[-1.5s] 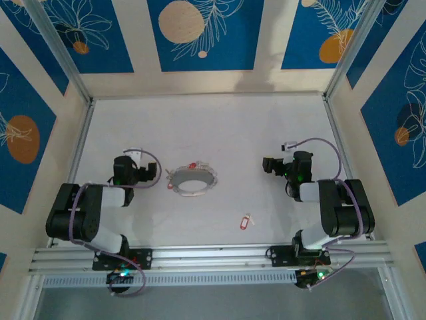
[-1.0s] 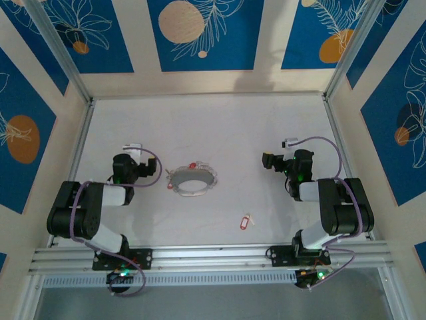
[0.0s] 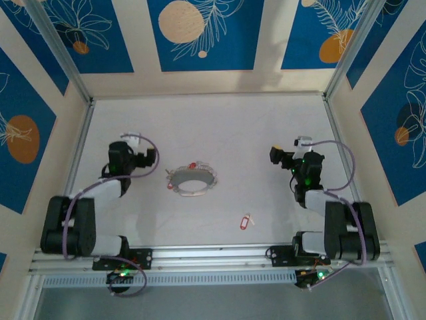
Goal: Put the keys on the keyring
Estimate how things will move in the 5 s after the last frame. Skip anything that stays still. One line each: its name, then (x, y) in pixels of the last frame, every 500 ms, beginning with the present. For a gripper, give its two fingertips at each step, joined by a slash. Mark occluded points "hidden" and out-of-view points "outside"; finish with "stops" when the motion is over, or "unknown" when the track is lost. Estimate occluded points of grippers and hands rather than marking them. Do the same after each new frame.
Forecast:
robot's left gripper: (129, 146)/(151, 149) (127, 130)/(151, 132) (136, 146)/(158, 148) (135, 146)/(157, 148) (135, 146)/(157, 148) (137, 146)/(158, 149) (139, 146)/(161, 149) (141, 146)/(163, 150) (142, 145)/(163, 150) (144, 146)/(165, 152) (182, 161)/(188, 176)
robot's right gripper: (276, 146)/(298, 147) (258, 144)/(275, 146) (220, 171)/(229, 170) (212, 181)/(219, 181) (212, 187)/(217, 186) (211, 190)/(217, 188) (213, 187)/(219, 186) (209, 184)/(214, 183) (209, 185)/(213, 185) (210, 187)/(211, 187) (214, 183)/(215, 183)

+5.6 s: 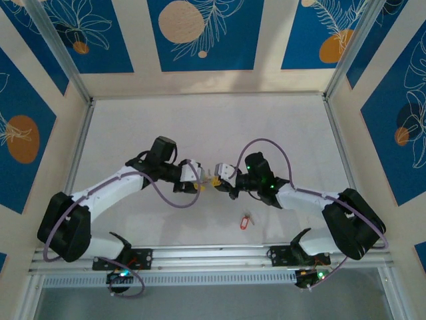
large metal keyring with red-tagged keys: (197, 179) (196, 178) (196, 177) (196, 178) (196, 179) (197, 181) (198, 181) (200, 181) (203, 187) stops
robot's left gripper: (206, 179)/(205, 188) (208, 175)/(207, 183) (207, 176)/(205, 183) (206, 177)/(204, 186) (208, 180)/(207, 181) (209, 176)/(209, 176) (209, 173)/(209, 173) (210, 173)/(210, 173) (204, 170)/(203, 175) (205, 174)/(204, 179) (205, 175)/(205, 175)
robot's right gripper: (211, 182)/(211, 182) (210, 184)/(210, 183) (209, 183)/(209, 182) (210, 181)/(210, 180) (210, 181)/(210, 180) (211, 182)/(212, 178) (211, 179)/(212, 176) (210, 174)/(210, 174) (208, 178)/(208, 177) stops

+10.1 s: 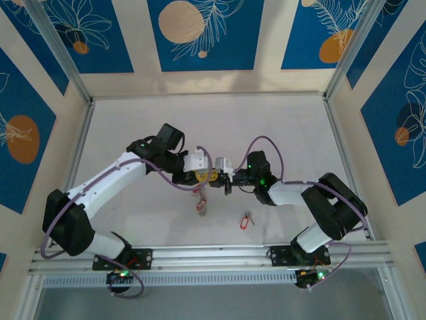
robot's left gripper: (200, 174)/(200, 180) (199, 169)/(199, 175) (203, 170)/(203, 175) (200, 174)/(200, 174) (198, 173)/(198, 173) (196, 168)/(197, 172) (200, 170)/(200, 175) (200, 172)/(200, 172) (199, 171)/(199, 171) (200, 172)/(200, 172) (201, 170)/(201, 176)

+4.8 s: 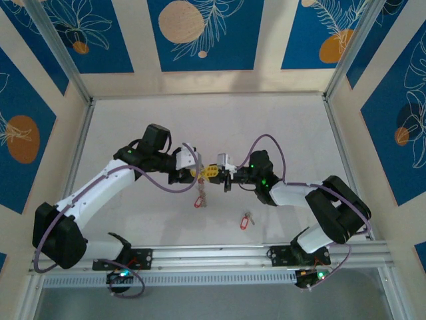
large metal keyring with red-tagged keys: (201, 185) (202, 185) (202, 187) (203, 189) (203, 189) (206, 189) (211, 191) stops
robot's left gripper: (200, 169)/(200, 176) (201, 172)/(201, 175) (202, 177)/(202, 177) (201, 180)/(201, 180) (201, 179)/(201, 179) (205, 178)/(205, 178) (210, 180)/(210, 180) (211, 180)/(211, 180) (210, 175)/(209, 180) (207, 176)/(207, 181) (207, 177)/(207, 180)
robot's right gripper: (202, 173)/(202, 172) (202, 175)/(202, 174) (204, 177)/(204, 177) (209, 186)/(210, 173) (218, 190)/(221, 176) (219, 196)/(221, 184) (213, 184)/(214, 176) (211, 181)/(212, 178) stops

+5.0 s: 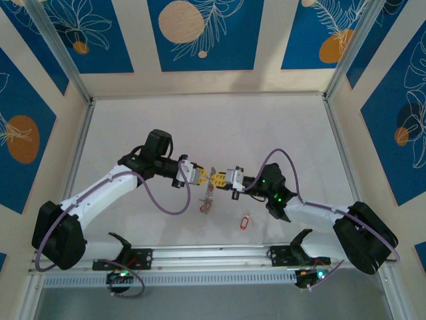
robot's left gripper: (207, 177)/(207, 180) (209, 178)/(208, 181) (209, 179)/(209, 179) (213, 180)/(213, 180) (213, 179)/(213, 179) (212, 179)/(212, 179) (211, 181)/(211, 181) (213, 182)/(213, 182) (214, 176)/(211, 188) (208, 175)/(204, 189) (209, 179)/(206, 188)
robot's right gripper: (211, 178)/(211, 178) (210, 179)/(210, 178) (210, 178)/(210, 178) (211, 183)/(213, 173) (214, 182)/(215, 178) (216, 181)/(217, 180) (217, 185)/(218, 180) (216, 185)/(217, 180) (215, 181)/(215, 181) (215, 182)/(215, 182) (214, 185)/(214, 184)

